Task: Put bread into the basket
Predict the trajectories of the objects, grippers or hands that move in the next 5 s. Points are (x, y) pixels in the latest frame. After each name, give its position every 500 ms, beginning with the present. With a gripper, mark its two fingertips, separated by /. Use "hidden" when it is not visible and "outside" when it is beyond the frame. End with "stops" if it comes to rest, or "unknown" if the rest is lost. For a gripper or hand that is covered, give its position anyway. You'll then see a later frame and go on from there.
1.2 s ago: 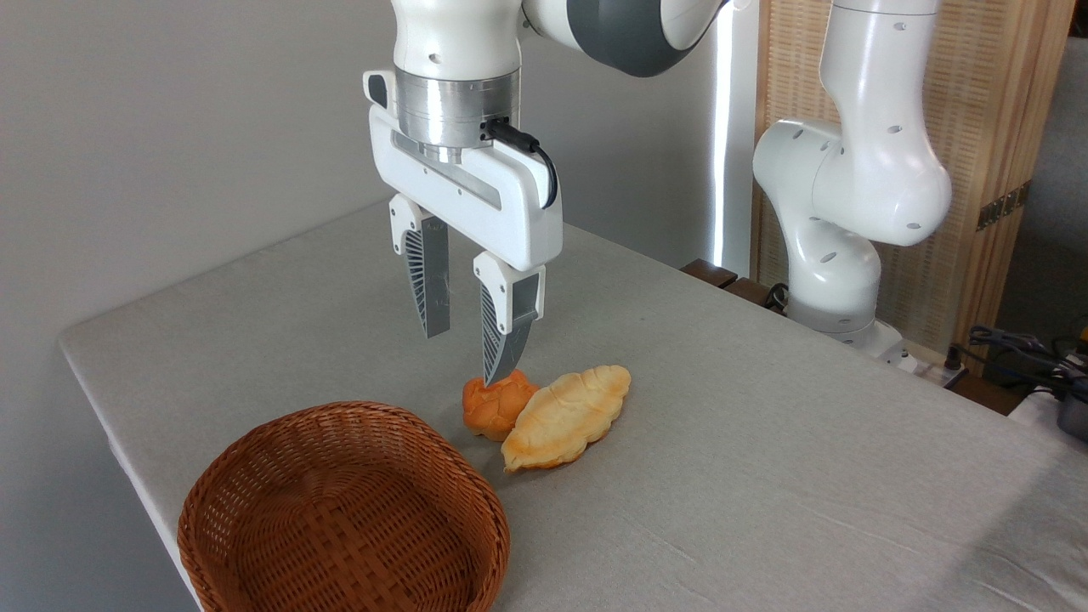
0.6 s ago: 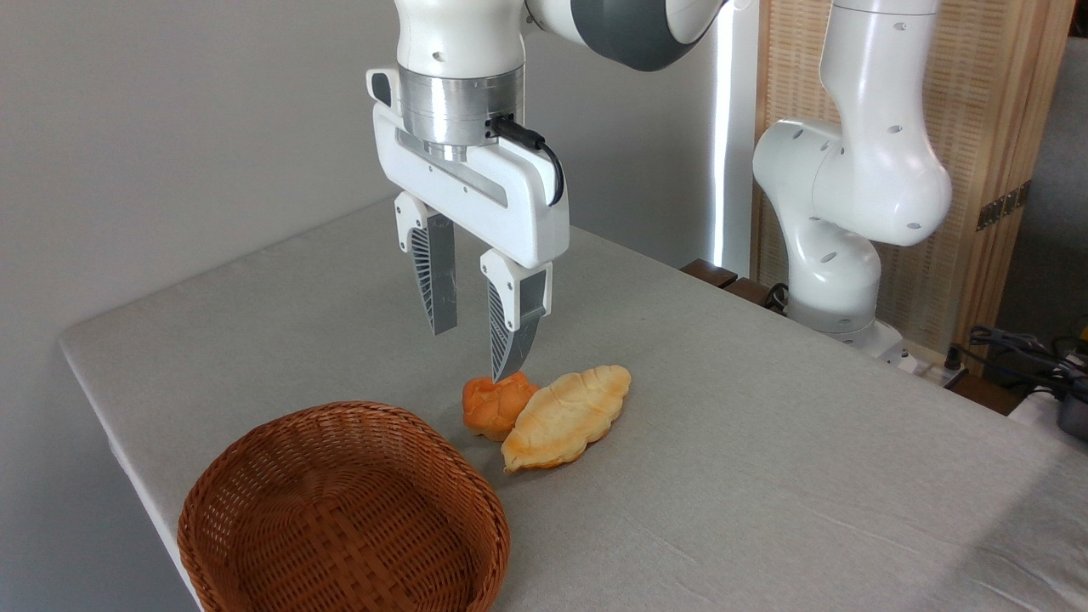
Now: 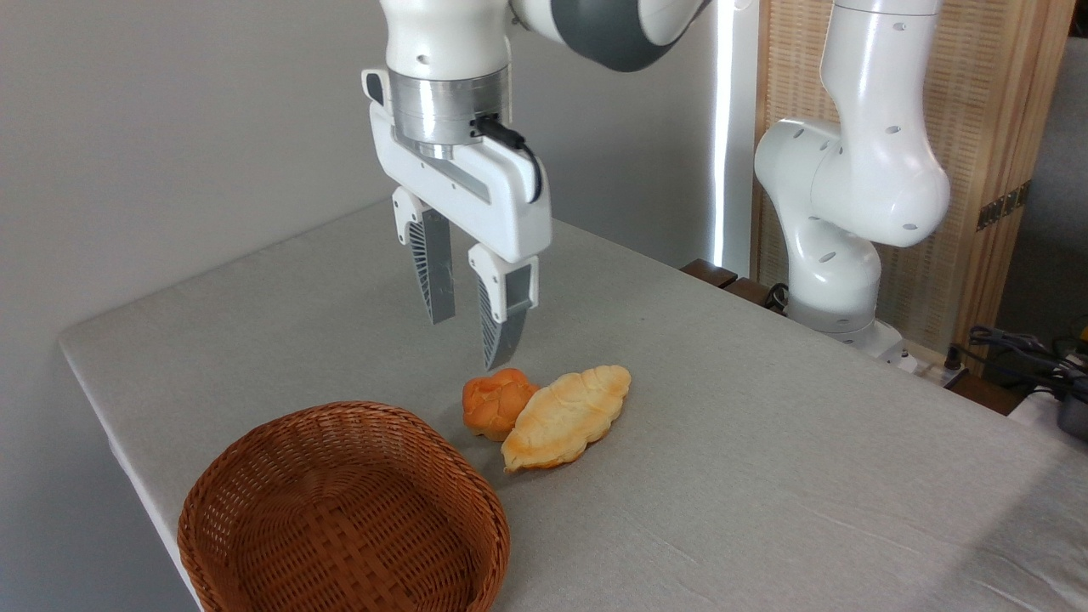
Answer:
robot gripper: (496, 369)/(442, 321) (481, 369)/(448, 321) (476, 388)/(469, 334) (475, 408)/(477, 349) (476, 422)/(481, 362) (472, 428)/(480, 369) (461, 429)/(473, 371) (464, 435)/(476, 376) (475, 435)/(485, 374) (486, 434)/(495, 372) (493, 436)/(501, 377)

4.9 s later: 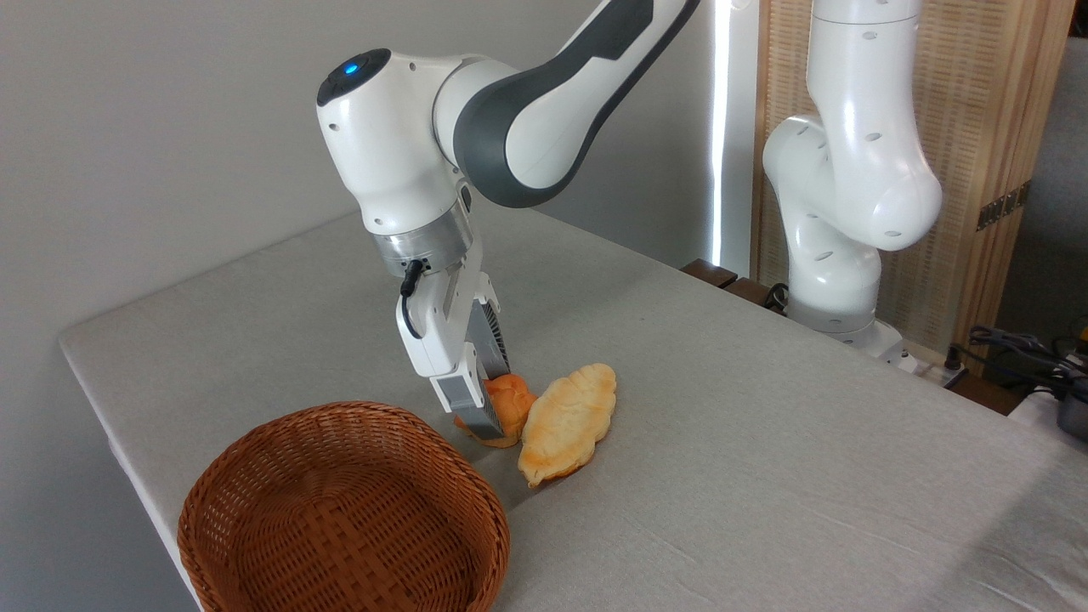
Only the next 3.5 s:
round orange bun: (495, 411) (495, 411) (463, 377) (432, 343) (343, 365) (323, 427) (300, 475) (296, 485)
robot gripper: (493, 437)/(501, 376) (493, 430)/(500, 384) (463, 391)/(467, 357) (433, 352)/(433, 330) (354, 374)/(338, 347) (338, 433)/(318, 406) (345, 451)/(314, 399) (365, 432)/(324, 375)

